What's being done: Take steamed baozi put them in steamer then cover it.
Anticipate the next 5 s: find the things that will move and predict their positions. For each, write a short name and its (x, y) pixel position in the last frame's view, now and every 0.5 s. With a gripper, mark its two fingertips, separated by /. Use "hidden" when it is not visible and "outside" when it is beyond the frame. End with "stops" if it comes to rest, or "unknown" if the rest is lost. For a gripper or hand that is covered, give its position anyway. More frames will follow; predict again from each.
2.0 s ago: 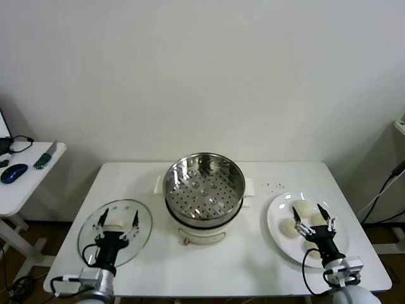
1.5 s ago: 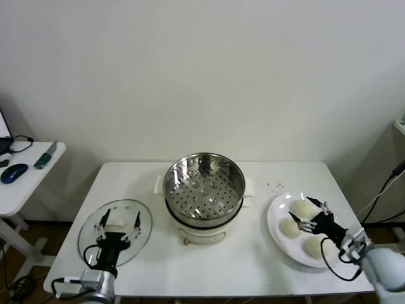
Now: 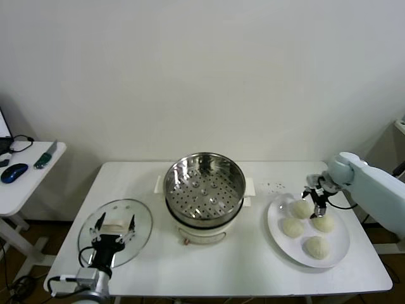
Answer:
white baozi: (302, 209) (302, 209) (301, 206) (290, 174) (240, 153) (218, 160) (203, 175) stops
robot's left gripper: (104, 212)/(132, 214) (104, 213)/(132, 215) (103, 213)/(131, 215) (105, 214)/(133, 216) (106, 217)/(134, 219) (105, 217)/(133, 220) (106, 220)/(134, 223) (105, 223)/(133, 226) (105, 224)/(134, 227) (109, 220)/(138, 224) (108, 221)/(136, 224)
robot's right gripper: (305, 199)/(312, 219) (301, 200)/(309, 220) (301, 200)/(308, 216) (283, 166)/(294, 181) (229, 146)/(247, 153) (199, 163)/(218, 163) (196, 176)/(215, 174) (195, 177)/(217, 175) (208, 156)/(231, 161) (263, 158)/(276, 178) (290, 200)/(298, 222)

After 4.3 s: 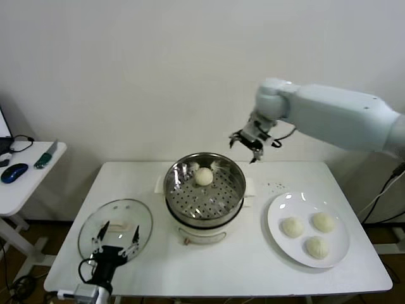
white baozi: (292, 227) (292, 227) (292, 227) (292, 227) (289, 213) (269, 174) (224, 157) (197, 175) (188, 191) (187, 194) (187, 194)
robot's left gripper: (107, 221)/(136, 225) (108, 220)/(137, 224) (108, 222)/(136, 226) (107, 224)/(136, 228) (108, 224)/(137, 228) (115, 222)/(143, 227) (118, 224)/(146, 230) (116, 225)/(145, 231) (116, 223)/(144, 228) (114, 223)/(143, 227) (115, 221)/(143, 225)
robot's right gripper: (238, 149)/(256, 166) (285, 186)/(294, 208) (292, 212)/(299, 234) (291, 218)/(297, 239) (291, 214)/(297, 231) (271, 159)/(274, 176) (218, 148)/(221, 164) (195, 172)/(199, 189) (188, 184)/(192, 202) (197, 171)/(203, 191) (249, 169)/(257, 191)

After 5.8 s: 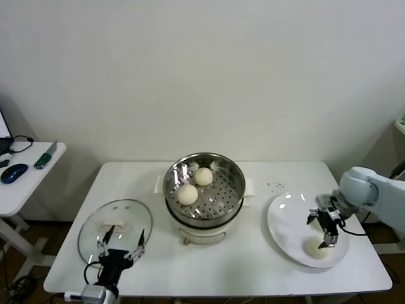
white baozi: (317, 247) (317, 247) (318, 246) (295, 220) (267, 188) (238, 167) (214, 192) (208, 207) stops
robot's right gripper: (310, 226)/(321, 250) (318, 236)/(329, 261) (316, 238)/(325, 258) (311, 230)/(321, 248) (276, 173)/(292, 187) (228, 159)/(247, 167) (204, 194)/(224, 196) (200, 206)/(221, 208) (201, 193)/(226, 197) (230, 162)/(247, 179) (287, 176)/(296, 198)

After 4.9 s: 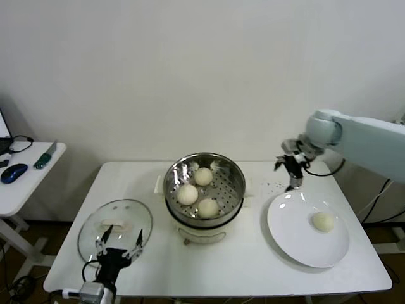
white baozi: (323, 222) (323, 222) (323, 222) (321, 221) (314, 199) (274, 155) (230, 157) (220, 179) (223, 188) stops
robot's left gripper: (112, 224)/(141, 227) (112, 227)/(140, 230) (114, 230)/(142, 233) (115, 230)/(143, 234) (116, 230)/(144, 233) (118, 226)/(147, 231) (116, 221)/(145, 226) (110, 215)/(139, 220) (110, 213)/(138, 219) stops
robot's right gripper: (276, 170)/(285, 192) (312, 199)/(321, 220) (322, 211)/(331, 233) (322, 214)/(329, 232) (318, 201)/(323, 217) (277, 152)/(280, 168) (234, 151)/(236, 166) (223, 171)/(226, 187) (226, 180)/(229, 198) (225, 172)/(228, 192) (226, 151)/(226, 173)

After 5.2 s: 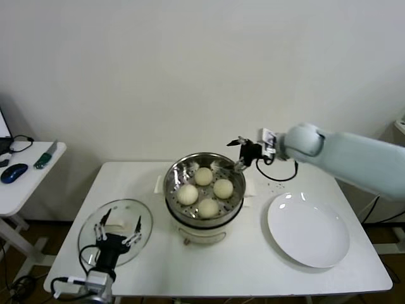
glass lid with white handle: (115, 233) (115, 233) (115, 233) (115, 233) (115, 233) (115, 232) (115, 230) (115, 229) (105, 221) (94, 212) (113, 192)
robot's left gripper: (111, 209)/(139, 216) (101, 203)/(130, 211) (99, 201)/(120, 216) (114, 208)/(120, 226) (115, 211)/(115, 227) (114, 201)/(115, 217) (113, 198)/(115, 213) (114, 201)/(115, 210) (113, 202)/(114, 203) (96, 188)/(96, 190) (100, 165)/(101, 167)
robot's right gripper: (229, 147)/(225, 169) (253, 140)/(238, 159) (277, 156)/(256, 168) (303, 184)/(281, 189) (310, 195)/(286, 200) (310, 201)/(287, 205) (307, 203)/(283, 207) (304, 205)/(281, 210) (305, 204)/(281, 209) (303, 199)/(280, 205) (301, 193)/(279, 200)

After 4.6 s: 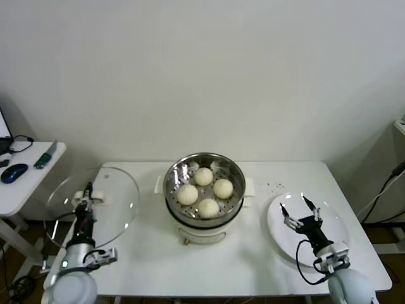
glass lid with white handle: (92, 208) (118, 188) (159, 181) (196, 182) (202, 184) stops
robot's left gripper: (92, 184)/(92, 186) (109, 162)/(110, 164) (154, 154)/(154, 156) (192, 154)/(193, 155) (203, 157)/(203, 159) (205, 159)/(205, 161) (204, 160)/(204, 162) (202, 160)/(202, 168) (192, 157)/(196, 176) (147, 160)/(163, 178) (96, 187)/(124, 194)
robot's right gripper: (303, 198)/(280, 204) (300, 192)/(278, 199) (305, 191)/(283, 198) (314, 193)/(291, 200) (317, 196)/(294, 202) (317, 196)/(294, 202) (317, 196)/(294, 203) (317, 196)/(294, 202) (316, 196)/(294, 202) (316, 197)/(293, 203) (315, 199)/(292, 205)

